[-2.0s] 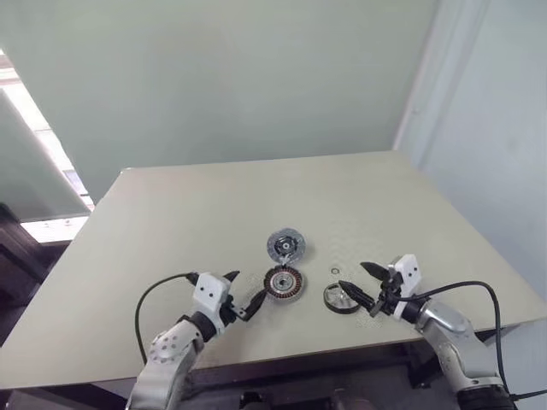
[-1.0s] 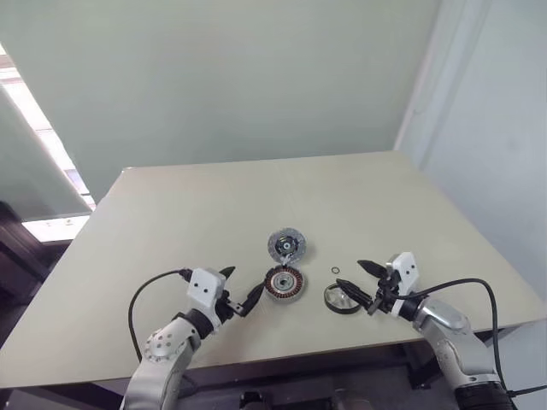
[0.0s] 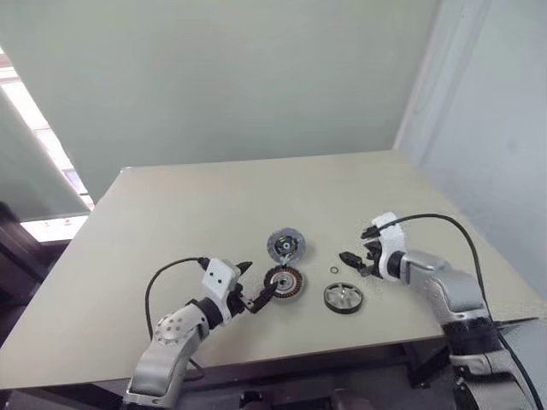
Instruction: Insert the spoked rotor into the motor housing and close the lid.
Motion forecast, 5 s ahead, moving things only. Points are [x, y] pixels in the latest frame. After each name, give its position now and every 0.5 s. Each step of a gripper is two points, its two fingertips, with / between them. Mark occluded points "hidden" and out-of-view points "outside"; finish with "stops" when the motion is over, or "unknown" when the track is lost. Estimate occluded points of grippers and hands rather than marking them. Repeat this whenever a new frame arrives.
small black ring: [335, 270] hidden hidden [335, 270] [335, 270] [329, 267] [309, 260] [283, 282] [280, 282] [279, 283] hidden
left gripper: [253, 262]/[279, 282] [258, 263]/[284, 282] [258, 264]/[284, 284] [257, 265]/[283, 286] [257, 265]/[283, 286] [254, 266]/[280, 286] [233, 272]/[260, 291] [232, 286]/[257, 307] [239, 288]/[264, 309] [243, 288]/[268, 309] [244, 287]/[268, 308]
right gripper: [339, 255]/[362, 244] [324, 264]/[347, 254] [323, 269]/[344, 258] [322, 273]/[342, 263] [328, 272]/[338, 267] [327, 269]/[331, 266] [306, 260]/[309, 256] [281, 283]/[285, 279] stops

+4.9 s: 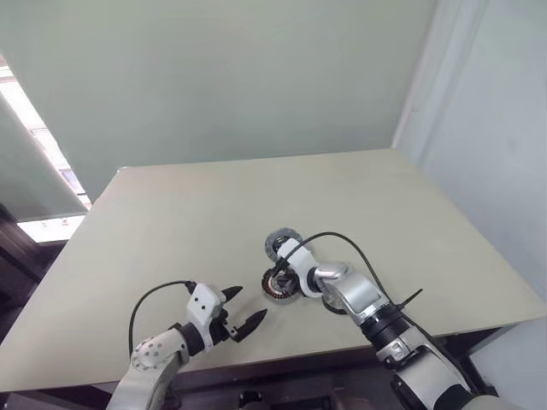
right gripper: [277, 283]/[281, 279] [277, 283]/[281, 279] [277, 283]/[281, 279] [277, 283]/[281, 279] [276, 284]/[282, 278] [274, 286]/[284, 277] [271, 290]/[285, 273] [272, 285]/[283, 276] [274, 289]/[291, 279] [304, 288]/[321, 290] [334, 286]/[350, 301]

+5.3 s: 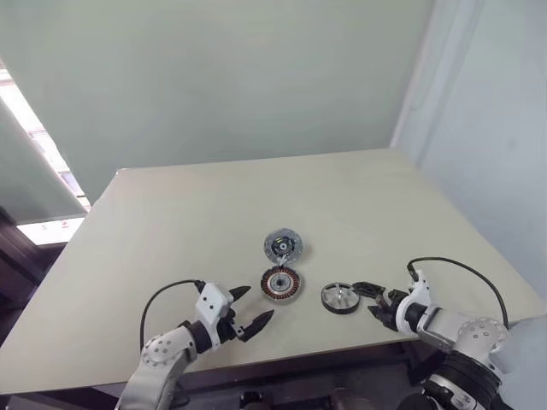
spoked metal rotor: [341, 298] [340, 298] [336, 294] [328, 279] [308, 266] [277, 279] [268, 280] [268, 277] [269, 277] stops
right gripper: [352, 285]/[368, 307] [348, 287]/[361, 305] [349, 289]/[352, 294] [343, 275]/[346, 280] [320, 261]/[324, 265] [289, 272]/[292, 277] [279, 273]/[281, 277] stops

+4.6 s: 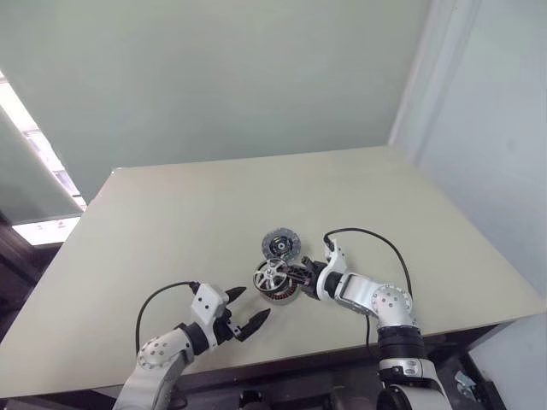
right gripper: [280, 270]/[283, 275] [280, 270]/[283, 274] [282, 265]/[294, 276] [282, 263]/[300, 278] [277, 269]/[292, 280] [274, 278]/[281, 284] [275, 280]/[279, 285] [275, 279]/[279, 283] [276, 277]/[279, 281] [277, 277]/[281, 282] [280, 280]/[283, 284]

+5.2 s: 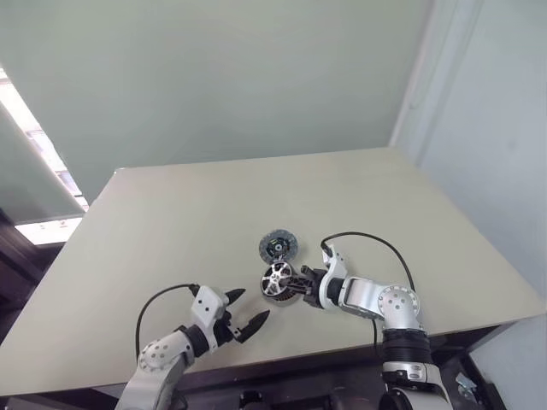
spoked metal rotor: [277, 279] [280, 281] [281, 284] [280, 284] [281, 284] [282, 284] [282, 284] [282, 284] [281, 284] [286, 282] [287, 284]
round gray motor lid: [278, 248] [277, 248] [276, 248] [275, 248] [277, 248] [278, 248] [278, 248] [278, 248] [278, 248] [291, 247] [297, 250]
right gripper: [281, 281]/[285, 285] [285, 277]/[288, 281] [294, 267]/[297, 271] [280, 272]/[289, 281] [281, 275]/[290, 282] [289, 292]/[301, 287] [297, 318]/[310, 292] [293, 312]/[304, 276] [289, 308]/[301, 273] [288, 302]/[298, 270] [286, 303]/[296, 273]

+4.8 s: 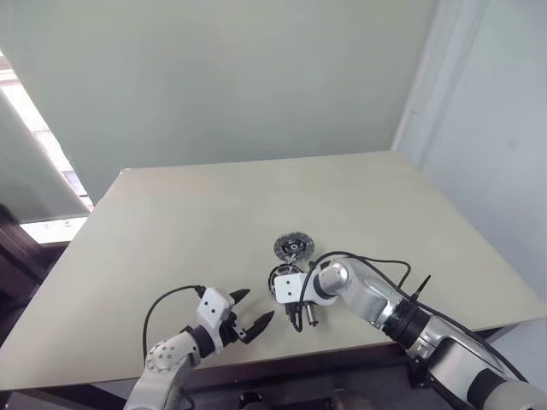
spoked metal rotor: [287, 281] [286, 290] [276, 294] [268, 298] [268, 299] [268, 299] [267, 300] stops
motor housing with copper coils: [287, 284] [286, 292] [276, 297] [268, 301] [268, 302] [268, 302] [267, 303] stops
round gray motor lid: [294, 247] [303, 255] [300, 265] [297, 274] [297, 277] [297, 278] [287, 282] [277, 285] [270, 290] [268, 294] [268, 295]
left gripper: [250, 290]/[274, 311] [249, 290]/[273, 312] [240, 300]/[264, 322] [233, 307]/[258, 329] [234, 303]/[259, 325] [231, 301]/[256, 322] [233, 302]/[250, 317] [236, 304]/[245, 312] [238, 305]/[241, 309] stops
right gripper: [288, 301]/[297, 270] [283, 307]/[294, 277] [274, 309]/[287, 282] [266, 314]/[282, 286] [268, 286]/[283, 259] [323, 256]/[335, 240] [299, 273]/[315, 254] [275, 289]/[295, 268] [259, 299]/[280, 277] [255, 300]/[274, 279] [255, 300]/[272, 277]

